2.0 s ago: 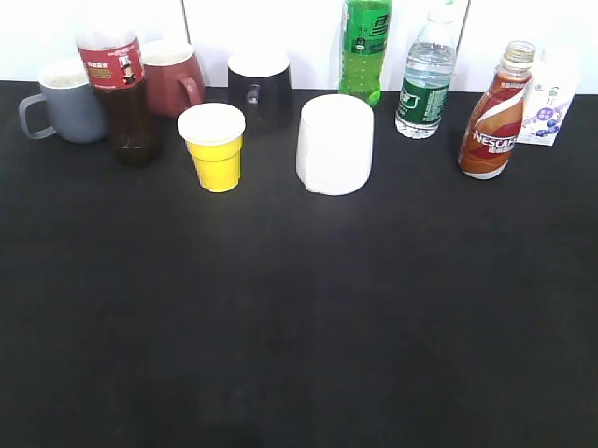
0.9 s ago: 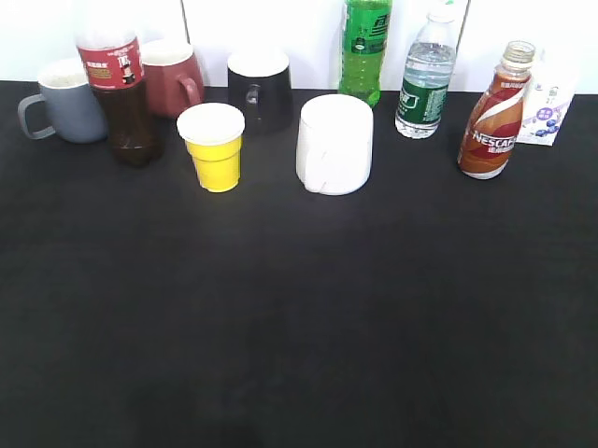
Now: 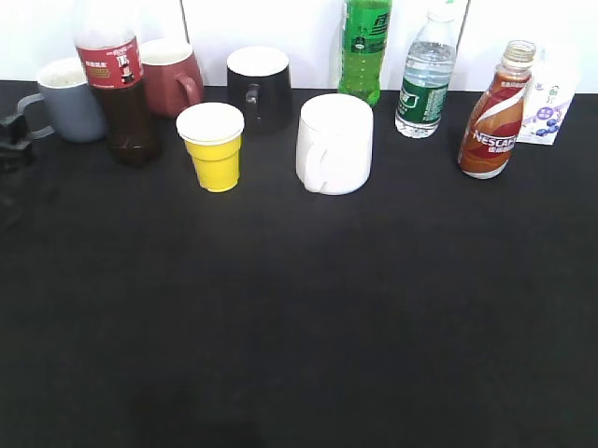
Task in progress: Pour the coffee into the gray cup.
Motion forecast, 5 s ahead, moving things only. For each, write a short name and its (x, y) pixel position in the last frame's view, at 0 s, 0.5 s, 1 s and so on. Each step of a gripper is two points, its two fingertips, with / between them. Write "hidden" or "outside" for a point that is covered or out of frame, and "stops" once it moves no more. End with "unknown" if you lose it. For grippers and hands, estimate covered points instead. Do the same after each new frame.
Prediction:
gray mug: (71, 101) (57, 90) (43, 78) (99, 125) (154, 172) (182, 185) (189, 178) (189, 178) (189, 178) (189, 178) (213, 205)
Nescafe coffee bottle: (496, 116) (496, 116) (496, 116) (496, 116) (496, 116) (496, 116) (496, 116) (496, 116) (497, 115) (500, 113) (456, 53)
robot's left gripper: outside/(18, 125) (24, 107)/(41, 107) outside outside (117, 146)/(121, 148) (146, 141)/(149, 143) (146, 142)/(150, 144) (146, 142)/(149, 144) (146, 142)/(149, 144) (146, 142)/(150, 144) (169, 155)/(172, 158)
robot's right gripper: outside outside outside outside outside outside outside (533, 143)/(586, 139) (472, 139)/(527, 136) (464, 132)/(504, 130) (433, 72)/(480, 57)

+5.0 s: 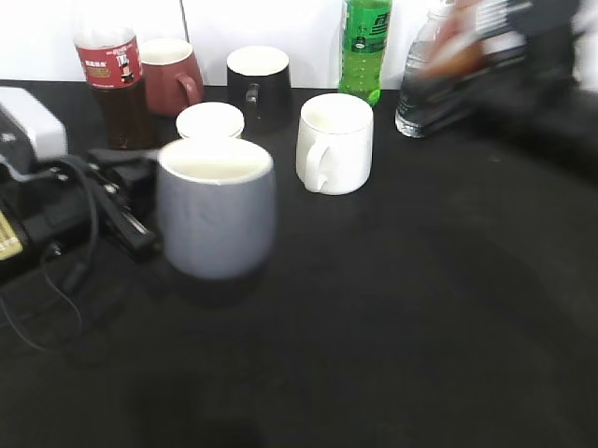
gray mug: (215, 207) (240, 239) (242, 246) (243, 251) (243, 251) (243, 252) (243, 253) (243, 254) (243, 255) (243, 254) (236, 236)
Nescafe coffee bottle: (452, 49) (334, 82) (326, 92) (319, 101) (316, 107) (315, 105) (314, 104) (313, 103) (310, 104) (310, 101) (340, 71)
robot's left gripper: (175, 158)/(178, 160) (209, 179)/(212, 181) (211, 181)/(214, 184) (215, 186)/(218, 189) (215, 186)/(218, 189) (215, 186)/(218, 189) (216, 187)/(218, 190) (216, 188)/(218, 191) (216, 188)/(218, 191) (216, 188)/(218, 192) (211, 184)/(214, 187)
robot's right gripper: (408, 84)/(454, 67) (310, 141)/(343, 94) (315, 127)/(333, 67) (316, 106)/(327, 44) (318, 101)/(323, 40) (318, 96)/(323, 35) (318, 94)/(322, 32) (316, 93)/(320, 31) (315, 92)/(317, 31) (313, 91)/(315, 30) (309, 88)/(331, 23)

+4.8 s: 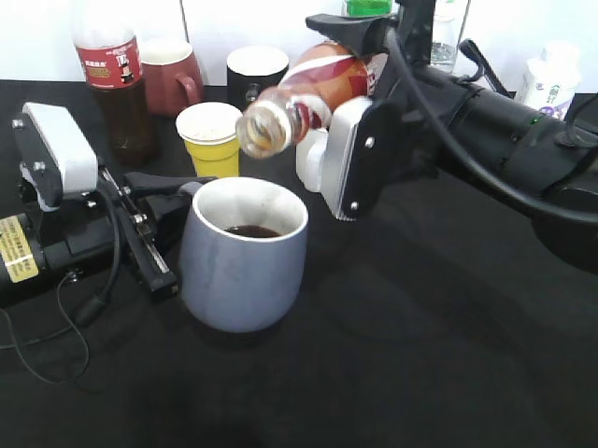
gray mug: (243, 254) (224, 208) (184, 165) (68, 132) (44, 90) (44, 78) (61, 87) (75, 94) stops
Nescafe coffee bottle: (313, 95) (378, 37) (381, 35) (381, 35) (381, 35) (382, 35) (383, 34) (384, 34) (463, 20) (528, 63) (509, 84)
robot's left gripper: (215, 188)/(217, 191) (185, 158)/(188, 160) (130, 130)/(134, 132) (3, 114)/(8, 115) outside (12, 77)/(15, 78) (41, 87)/(46, 87) (27, 94)/(48, 96) outside (47, 72)/(73, 80) (72, 78)/(98, 88)
robot's right gripper: (311, 90)/(320, 26) (334, 61)/(384, 36) (334, 64)/(384, 43) (334, 64)/(384, 43) (334, 64)/(384, 43) (336, 63)/(386, 43) (336, 63)/(386, 43) (336, 62)/(386, 42) (407, 46)/(462, 38) (492, 98)/(543, 96) (463, 122)/(505, 124)

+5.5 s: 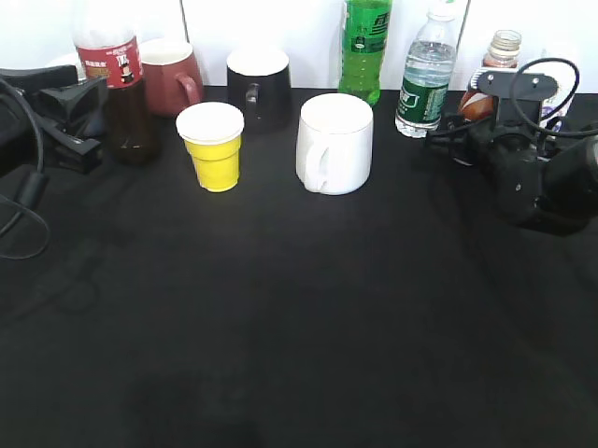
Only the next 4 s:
robot's left gripper: (71, 78)/(97, 87) (61, 86)/(88, 96) (15, 263)/(41, 267) outside outside outside outside outside outside
robot's right gripper: (449, 124)/(497, 127) (473, 128)/(525, 128) (478, 278)/(535, 276) outside outside outside outside stops

